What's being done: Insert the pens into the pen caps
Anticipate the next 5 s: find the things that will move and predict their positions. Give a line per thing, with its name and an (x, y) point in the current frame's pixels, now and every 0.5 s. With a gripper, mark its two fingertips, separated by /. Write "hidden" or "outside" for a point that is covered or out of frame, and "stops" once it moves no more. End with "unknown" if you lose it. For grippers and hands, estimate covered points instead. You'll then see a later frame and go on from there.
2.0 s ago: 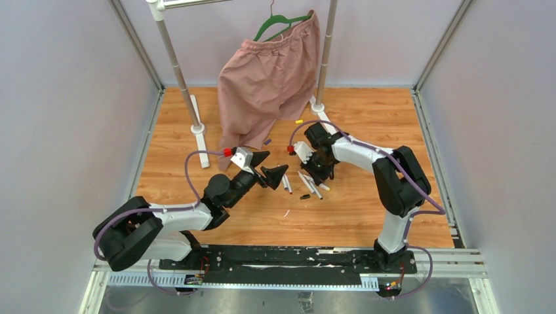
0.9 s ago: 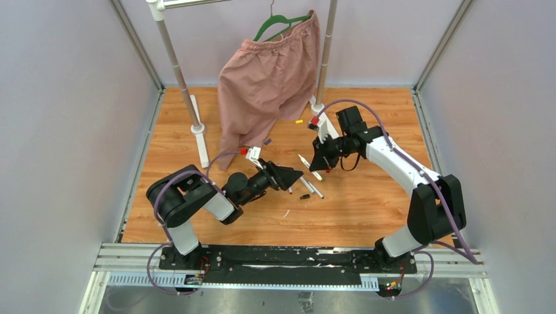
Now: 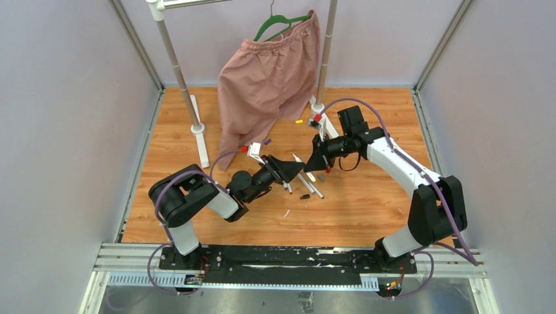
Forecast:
white pen with yellow tip: (305, 168) (304, 168) (303, 167) (302, 163) (299, 162) (293, 179) (286, 196) (283, 206) (277, 215) (268, 226) (265, 229)
robot's left gripper: (298, 162)/(304, 162) (301, 160)/(303, 160) (303, 159)/(303, 159) (301, 154)/(302, 154) (306, 158)/(307, 158) (300, 168)/(301, 169) (294, 192)/(294, 195) (292, 201)/(292, 204) (286, 212)/(286, 215) (276, 226)/(276, 229) (273, 230)/(272, 233)
robot's right gripper: (305, 169)/(305, 168) (304, 170)/(304, 170) (303, 173)/(304, 169) (303, 173)/(303, 172) (301, 172)/(301, 171) (305, 174)/(306, 166) (321, 169)/(322, 154) (321, 171)/(322, 156) (319, 178)/(316, 161) (315, 165)/(312, 149) (311, 161)/(306, 145)

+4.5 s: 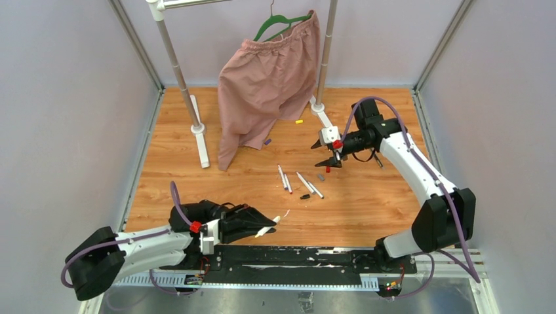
white pen with yellow tip: (267, 227) (265, 229) (264, 231) (264, 231) (270, 201) (260, 180) (258, 175) stops
yellow pen cap: (299, 121) (299, 121) (299, 121) (299, 121) (299, 121) hidden hidden hidden (299, 121) (299, 124) (310, 148)
robot's left gripper: (275, 227)/(275, 230) (273, 230)/(272, 233) (272, 231)/(271, 234) (271, 231)/(271, 234) (278, 200)/(278, 203) (266, 173)/(267, 176) stops
robot's right gripper: (315, 165)/(311, 149) (310, 161)/(306, 145) (306, 158)/(301, 143) (304, 155)/(299, 140) (300, 142)/(302, 132) (298, 135)/(299, 124) (300, 130)/(299, 122) (299, 127)/(299, 120) (298, 124)/(298, 118) (300, 125)/(300, 124) (312, 151)/(312, 149)

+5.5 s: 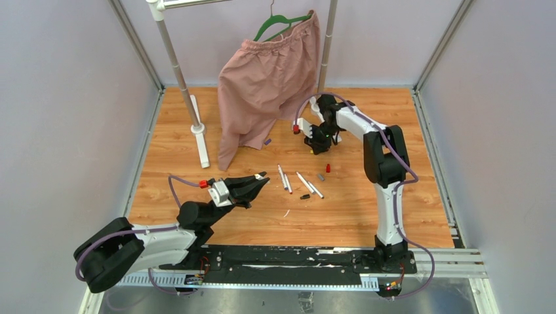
white pen with yellow tip: (260, 177) (262, 181) (281, 195) (303, 207) (307, 210) (306, 209) (306, 209) (305, 211) (307, 209) (309, 206) (309, 202)
yellow pen cap: (312, 152) (310, 153) hidden (317, 178) (313, 183) (312, 186) (310, 190) (309, 195) (312, 191) (314, 187) (314, 184)
robot's left gripper: (267, 174)/(268, 176) (270, 179)/(271, 181) (287, 193)/(288, 195) (310, 207)/(310, 208) (312, 211)/(312, 211) (311, 210)/(311, 210) (311, 210)/(311, 210) (311, 211)/(311, 211) (312, 212)/(313, 212) (315, 207)/(315, 207) (315, 206)/(315, 206)
robot's right gripper: (315, 154)/(315, 150) (313, 153)/(313, 153) (319, 153)/(319, 152) (320, 176)/(319, 176) (314, 180)/(314, 180) (313, 184)/(312, 183) (313, 188)/(313, 187) (311, 192)/(311, 192) (315, 195)/(312, 193) (320, 200)/(312, 195) (322, 196)/(313, 188)

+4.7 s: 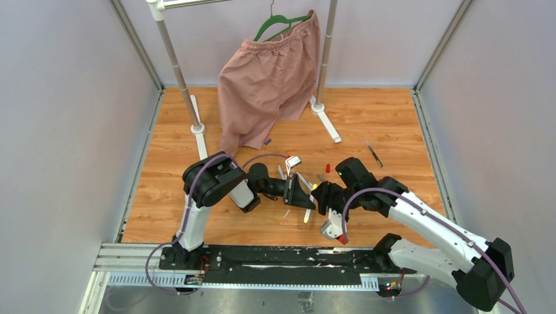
white pen with yellow tip: (309, 206) (309, 200) (308, 188) (303, 175) (298, 167) (300, 169) (303, 171) stops
yellow pen cap: (314, 186) (313, 182) (309, 172) (304, 163) (301, 156) (303, 158) (306, 161) hidden hidden (306, 161) (307, 165)
robot's left gripper: (315, 207)/(315, 207) (315, 202)/(315, 202) (314, 187)/(314, 189) (307, 174)/(308, 176) (302, 164)/(303, 166) (303, 167)/(304, 169) (307, 171)/(308, 173) stops
robot's right gripper: (322, 200)/(312, 194) (326, 188)/(319, 173) (328, 166)/(335, 143) (320, 160)/(328, 137) (319, 152)/(325, 134) (317, 149)/(324, 135) (307, 159)/(312, 145) (305, 165)/(307, 154) stops

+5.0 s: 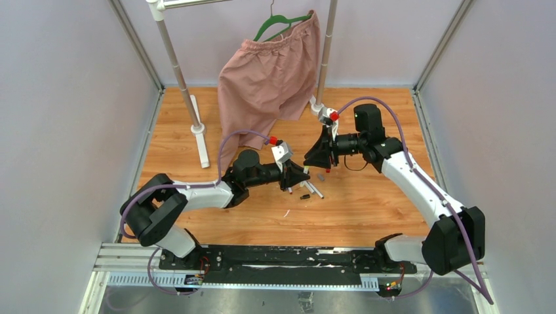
white pen with yellow tip: (304, 175) (301, 175) (292, 181) (293, 181) (292, 179) (287, 178) (285, 175) (281, 172) (279, 171) stops
yellow pen cap: (307, 166) (303, 164) (294, 169) (295, 170) (293, 167) (289, 167) (286, 163) (282, 162) (280, 161) stops
robot's left gripper: (309, 174)/(310, 176) (307, 173)/(308, 175) (297, 179)/(297, 180) (297, 178)/(298, 180) (297, 173)/(297, 175) (291, 174)/(292, 176) (289, 166)/(290, 168) (288, 163)/(289, 165) (281, 165)/(282, 167) stops
robot's right gripper: (303, 162)/(304, 157) (303, 158)/(303, 158) (289, 163)/(289, 163) (291, 165)/(291, 165) (290, 161)/(290, 161) (284, 163)/(284, 163) (282, 158)/(282, 157) (281, 155)/(281, 155) (278, 159)/(278, 158) stops

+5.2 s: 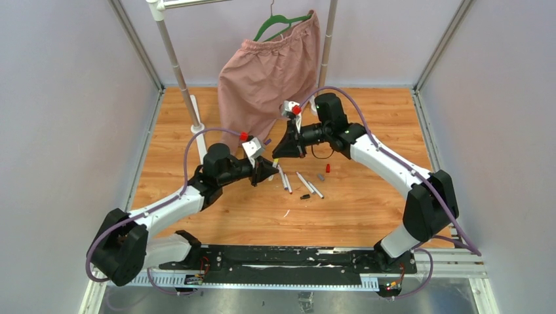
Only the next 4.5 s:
white pen with yellow tip: (273, 171) (275, 173) (278, 147) (283, 163) (289, 182) (296, 195) (300, 199) stops
yellow pen cap: (275, 161) (275, 163) (269, 141) (276, 158) (284, 177) (292, 193) (298, 199) stops
robot's left gripper: (277, 165)/(278, 167) (278, 168)/(280, 170) (285, 143)/(286, 146) (287, 161)/(288, 164) (297, 181)/(297, 185) (304, 196)/(304, 199) (309, 203)/(309, 206) stops
robot's right gripper: (273, 158)/(273, 158) (272, 160)/(272, 160) (294, 177)/(293, 164) (311, 193)/(306, 172) (319, 208)/(310, 187) (318, 207)/(311, 189) (317, 208)/(310, 191) (313, 211)/(306, 198) (309, 211)/(304, 203) (305, 206)/(304, 204)

